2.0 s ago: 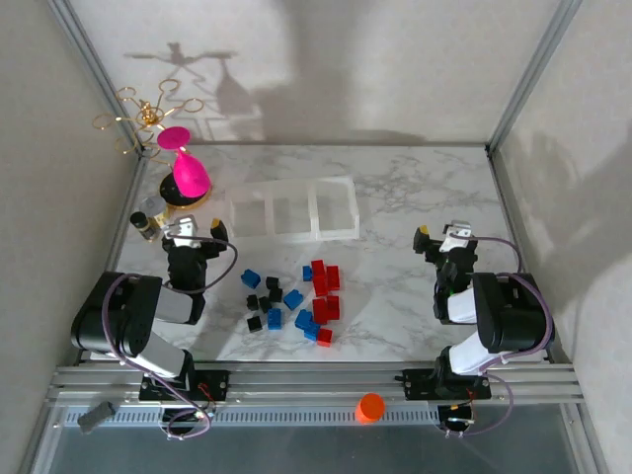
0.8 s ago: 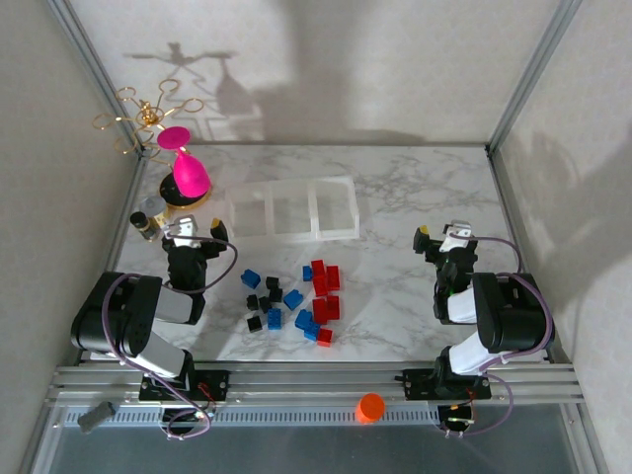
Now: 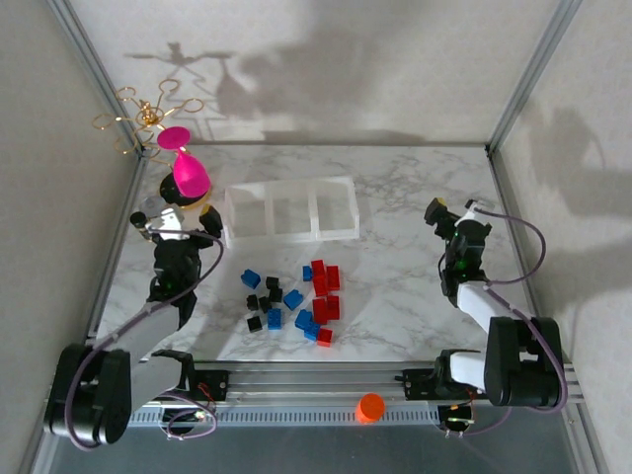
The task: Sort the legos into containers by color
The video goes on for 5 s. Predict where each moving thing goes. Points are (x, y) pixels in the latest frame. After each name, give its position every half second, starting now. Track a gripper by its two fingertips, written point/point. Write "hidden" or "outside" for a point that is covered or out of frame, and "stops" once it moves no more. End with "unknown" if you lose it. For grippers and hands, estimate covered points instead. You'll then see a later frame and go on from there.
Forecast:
robot's left gripper: (172, 217)/(206, 206) (168, 232)/(195, 212) (210, 252)/(239, 236) (235, 283)/(267, 269) (236, 283)/(261, 271) (240, 281)/(259, 272) (243, 279)/(255, 273) (241, 273)/(251, 268) (237, 224)/(248, 219) (241, 212)/(252, 209) (242, 214)/(260, 208)
robot's right gripper: (441, 201)/(472, 215) (418, 208)/(445, 224) (360, 233)/(389, 237) (320, 271)/(348, 267) (317, 269)/(345, 264) (317, 266)/(345, 262) (316, 265)/(344, 261) (316, 265)/(344, 262) (309, 248)/(337, 245) (313, 238)/(340, 237) (318, 233)/(346, 233)

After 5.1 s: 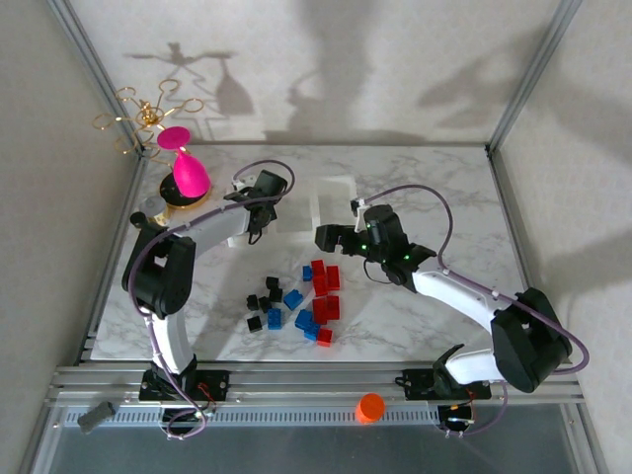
red lego block: (317, 268) (317, 268) (317, 268) (317, 268) hidden hidden hidden hidden (317, 257) stops
robot's left gripper: (242, 214)/(260, 208) (248, 212)/(267, 206) (279, 253)/(300, 250) (293, 273)/(311, 271) (302, 270)/(317, 269) (303, 269)/(313, 269) (301, 263)/(309, 262) (294, 258)/(302, 257) (294, 265)/(301, 264) (254, 224)/(263, 221) (242, 202)/(252, 199)
robot's right gripper: (318, 232)/(346, 233) (330, 231)/(358, 233) (336, 256)/(364, 258) (340, 261)/(367, 264) (341, 260)/(368, 263) (341, 260)/(368, 263) (339, 257)/(366, 260) (334, 251)/(360, 253) (334, 251)/(360, 253) (319, 254)/(344, 253) (315, 250)/(340, 249)

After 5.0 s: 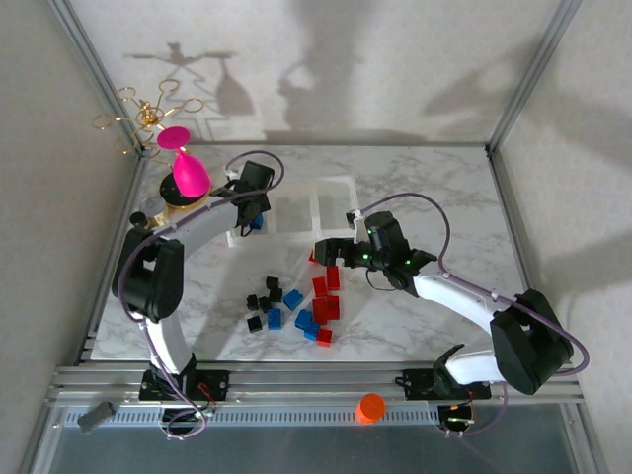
blue lego block: (293, 299) (293, 299) (293, 299) hidden hidden hidden hidden hidden hidden hidden (258, 206)
robot's left gripper: (242, 202)/(253, 199) (244, 197)/(257, 192) (266, 234)/(283, 231) (282, 284)/(301, 284) (288, 292)/(307, 295) (290, 296)/(311, 299) (289, 299)/(303, 301) (286, 291)/(297, 292) (249, 230)/(260, 227) (246, 204)/(256, 200) (247, 197)/(262, 192)
robot's right gripper: (315, 250)/(340, 249) (317, 246)/(344, 244) (317, 262)/(344, 257) (328, 289)/(355, 286) (330, 293)/(358, 291) (330, 293)/(357, 291) (330, 294)/(358, 292) (327, 287)/(354, 285) (315, 261)/(342, 259) (318, 257)/(345, 256) (323, 253)/(349, 253)

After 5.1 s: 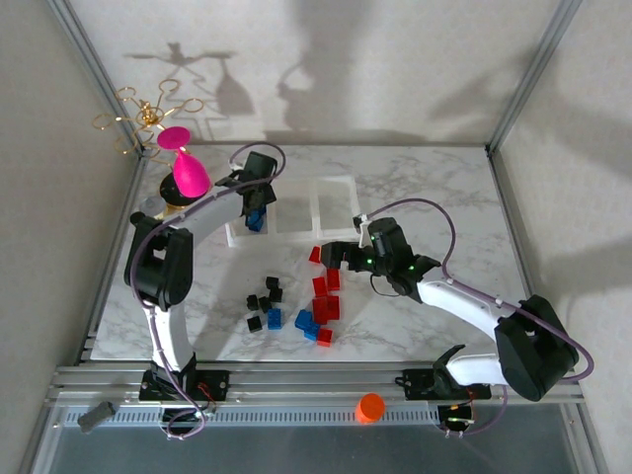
robot's left gripper: (248, 197)/(263, 192) (250, 213)/(266, 208) (276, 273)/(295, 271) (290, 307)/(311, 310) (297, 307)/(318, 309) (287, 310)/(307, 312) (291, 311)/(308, 313) (292, 311)/(304, 313) (273, 271)/(286, 270) (243, 213)/(255, 211) (238, 212)/(250, 211)
robot's right gripper: (323, 252)/(349, 252) (324, 253)/(351, 250) (323, 283)/(351, 278) (331, 294)/(360, 292) (332, 294)/(361, 291) (333, 294)/(362, 291) (332, 293)/(361, 291) (332, 293)/(361, 290) (326, 279)/(355, 276) (315, 262)/(343, 259) (315, 262)/(342, 259)

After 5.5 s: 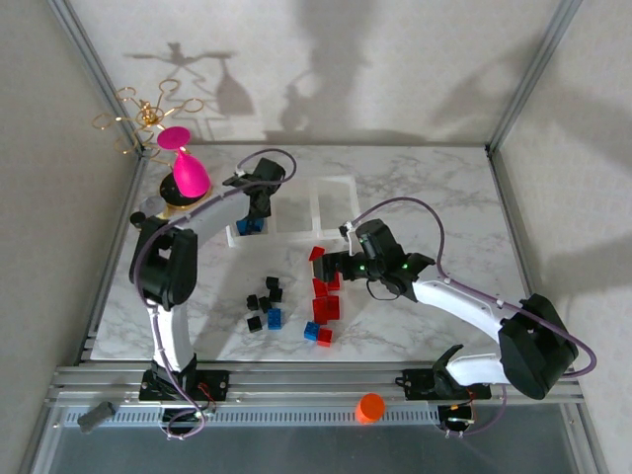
blue lego block: (312, 331) (312, 331) (312, 331) hidden hidden hidden hidden hidden (260, 227) stops
robot's left gripper: (236, 208)/(254, 207) (236, 221)/(260, 216) (226, 262)/(258, 252) (223, 275)/(254, 263) (221, 278)/(253, 265) (217, 271)/(249, 257) (209, 248)/(242, 233) (198, 240)/(231, 221) (202, 237)/(233, 217) (208, 242)/(239, 222) (234, 280)/(265, 267)
robot's right gripper: (315, 267)/(343, 261) (302, 297)/(330, 280) (297, 332)/(317, 308) (301, 343)/(314, 322) (305, 336)/(312, 324) (295, 321)/(301, 312) (267, 246)/(276, 240) (254, 216)/(263, 211) (244, 209)/(260, 198) (257, 211)/(278, 197) (292, 260)/(317, 245)

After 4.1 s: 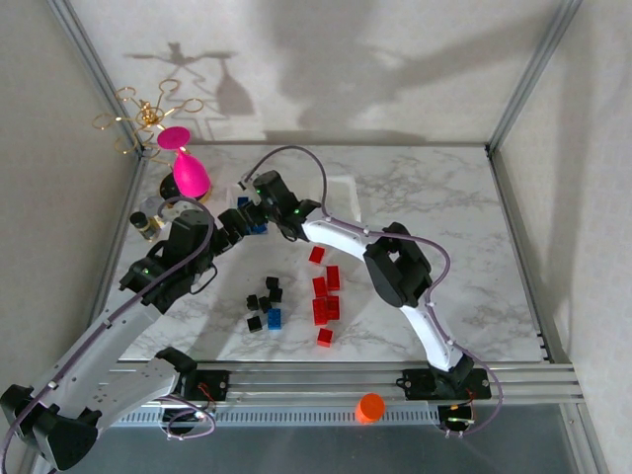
robot's left gripper: (202, 237)/(233, 217) (213, 248)/(244, 229) (240, 288)/(270, 276) (262, 314)/(288, 310) (267, 314)/(291, 311) (269, 316)/(289, 314) (273, 317)/(286, 316) (275, 305)/(287, 304) (242, 231)/(254, 227) (242, 209)/(252, 206) (243, 213)/(261, 209)
robot's right gripper: (243, 208)/(260, 197) (264, 217)/(286, 203) (298, 268)/(325, 253) (318, 287)/(346, 275) (319, 286)/(346, 275) (321, 283)/(349, 274) (321, 283)/(348, 275) (317, 281)/(343, 273) (307, 265)/(331, 259) (304, 261)/(329, 257) (304, 257)/(329, 253)

